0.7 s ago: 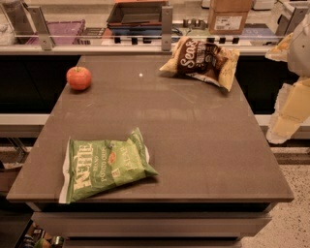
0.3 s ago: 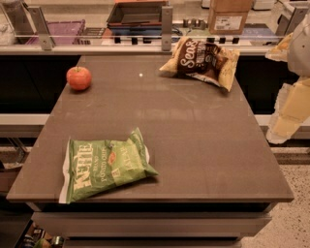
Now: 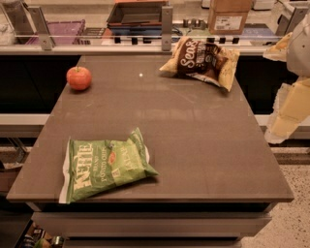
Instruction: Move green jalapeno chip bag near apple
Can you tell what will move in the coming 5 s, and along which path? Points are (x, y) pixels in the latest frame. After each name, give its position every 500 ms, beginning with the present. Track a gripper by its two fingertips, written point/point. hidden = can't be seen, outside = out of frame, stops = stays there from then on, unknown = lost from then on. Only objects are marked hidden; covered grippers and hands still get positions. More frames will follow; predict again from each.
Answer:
robot gripper: (264, 56)/(270, 140) (244, 63)/(252, 145) (219, 72)/(229, 151) (195, 80)/(205, 157) (178, 85)/(185, 161) (160, 96)/(169, 169) (141, 106)/(152, 177) (130, 117)/(144, 187) (125, 124)/(140, 195) (124, 138)/(134, 185) (124, 145)/(129, 174)

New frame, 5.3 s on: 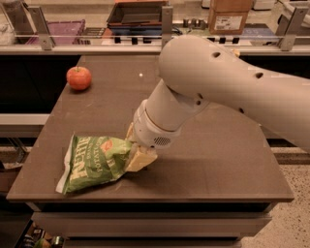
green jalapeno chip bag: (102, 161) (103, 156) (110, 137) (117, 116) (123, 97) (126, 84) (125, 81) (124, 79) (117, 80) stops
robot gripper: (125, 146)/(127, 168) (126, 142)/(127, 163) (132, 126)/(132, 147) (138, 108)/(137, 128) (142, 92)/(140, 110) (144, 80)/(142, 96) (142, 77)/(139, 92) (139, 75)/(137, 88) (132, 77)/(130, 90) stops

